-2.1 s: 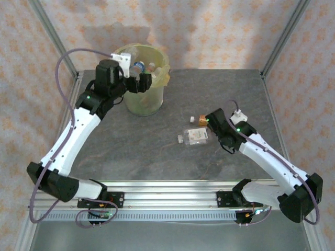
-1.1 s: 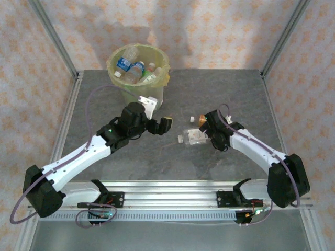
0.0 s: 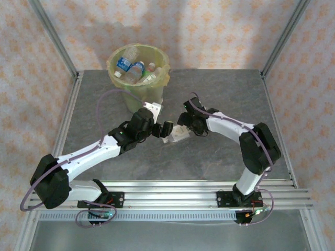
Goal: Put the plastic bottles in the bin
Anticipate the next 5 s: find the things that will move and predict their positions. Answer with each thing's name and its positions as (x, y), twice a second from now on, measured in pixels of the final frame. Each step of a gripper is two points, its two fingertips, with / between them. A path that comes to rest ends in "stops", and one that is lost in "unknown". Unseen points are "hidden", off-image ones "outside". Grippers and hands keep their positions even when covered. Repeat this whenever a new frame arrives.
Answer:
clear bottle with white label: (177, 134) (175, 132) (174, 132) (174, 132) (175, 132) (176, 119) (177, 102) (179, 86) (155, 59) (141, 54) (140, 56)
robot's left gripper: (153, 116)/(170, 123) (152, 120)/(169, 128) (166, 122)/(182, 133) (166, 126)/(181, 137) (166, 126)/(180, 138) (165, 127)/(178, 138) (165, 126)/(177, 136) (166, 94)/(183, 105) (137, 54)/(157, 62) (122, 57)/(142, 64) (125, 60)/(145, 67)
robot's right gripper: (182, 122)/(195, 128) (178, 111)/(194, 117) (210, 102)/(228, 113) (216, 105)/(234, 116) (216, 105)/(234, 116) (216, 106)/(234, 117) (219, 106)/(236, 118) (225, 105)/(242, 119) (224, 106)/(242, 119) (222, 107)/(240, 120) (221, 107)/(239, 120)

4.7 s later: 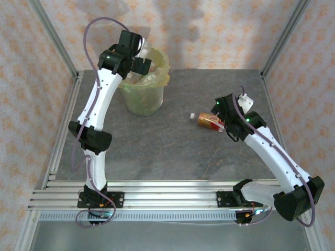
clear bottle with white label: (139, 56) (141, 56) (142, 57) (143, 58) (143, 59) (143, 59) (143, 60) (144, 61) stops
robot's left gripper: (123, 58)/(143, 64) (125, 59)/(145, 66) (127, 58)/(147, 65) (128, 57)/(147, 65) (129, 57)/(148, 65) (129, 58)/(148, 66) (129, 59)/(148, 68) (120, 53)/(142, 60) (107, 59)/(132, 60) (129, 93)/(151, 93) (136, 119)/(155, 116)
robot's right gripper: (221, 107)/(239, 120) (221, 108)/(238, 120) (216, 108)/(234, 119) (181, 57)/(199, 66) (158, 47)/(173, 54) (151, 47)/(166, 53) (149, 51)/(164, 57) (155, 56)/(171, 61) (188, 60)/(206, 67) (211, 100)/(226, 109) (209, 104)/(223, 112)

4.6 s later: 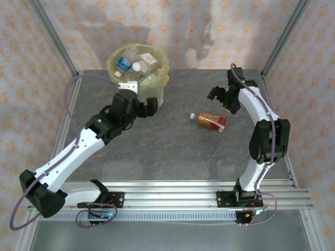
bottle with orange and red label: (209, 122) (209, 122) (207, 124) (197, 128) (196, 128) (195, 128) (196, 127) (191, 128) (184, 116) (178, 107) (175, 106)
robot's left gripper: (132, 99)/(153, 99) (137, 120)/(156, 117) (144, 125)/(163, 122) (148, 123)/(166, 120) (170, 119)/(188, 122) (187, 120)/(203, 127) (187, 124)/(202, 131) (185, 127)/(195, 133) (178, 116)/(189, 122) (167, 110)/(178, 116) (171, 110)/(181, 117)
robot's right gripper: (211, 99)/(226, 109) (208, 105)/(223, 113) (206, 115)/(219, 125) (191, 119)/(204, 130) (223, 109)/(237, 123) (241, 114)/(257, 129) (243, 113)/(259, 129) (234, 112)/(249, 126) (215, 102)/(227, 116) (192, 93)/(202, 102) (177, 87)/(187, 90)

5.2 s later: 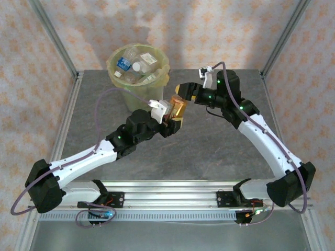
clear bottle with white label: (147, 62) (147, 62) (147, 62) (145, 63) (144, 63) hidden hidden hidden (141, 63) stops
bottle with orange and red label: (176, 107) (175, 107) (174, 86) (162, 71) (153, 63) stops
robot's left gripper: (171, 111)/(181, 118) (171, 111)/(181, 118) (149, 100)/(167, 109) (111, 97)/(134, 94) (94, 101)/(116, 92) (92, 103)/(112, 92) (92, 99)/(112, 88) (94, 99)/(114, 88) (87, 85)/(104, 71) (90, 69)/(105, 56) (101, 65)/(115, 53)
robot's right gripper: (177, 89)/(185, 91) (177, 91)/(181, 92) (178, 68)/(183, 68) (156, 29)/(162, 27) (144, 41)/(150, 38) (136, 49)/(141, 46) (124, 69)/(138, 59) (137, 44)/(154, 40) (153, 44)/(169, 45) (149, 55)/(161, 56) (151, 56)/(157, 58)

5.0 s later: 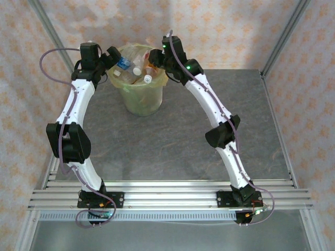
clear bottle with white label: (139, 63) (139, 63) (141, 64) (145, 65) (148, 66) stops
bottle with orange and red label: (152, 64) (152, 64) (155, 63) (159, 63) (163, 62) stops
bin with yellow-green liner: (139, 78) (139, 78) (141, 79) (145, 80) (148, 81) stops
robot's left gripper: (101, 65)/(115, 53) (103, 64)/(116, 53) (110, 68)/(124, 57) (116, 70)/(128, 58) (116, 73)/(129, 61) (88, 93)/(104, 80) (82, 126)/(99, 115) (87, 128)/(106, 120) (94, 124)/(113, 120) (97, 122)/(115, 119) (101, 116)/(119, 114)
robot's right gripper: (151, 56)/(157, 58) (151, 55)/(158, 57) (152, 52)/(168, 54) (163, 44)/(182, 46) (183, 62)/(206, 64) (212, 84)/(235, 90) (233, 108)/(254, 116) (237, 118)/(255, 127) (234, 113)/(252, 121) (232, 113)/(250, 119) (230, 115)/(247, 120)

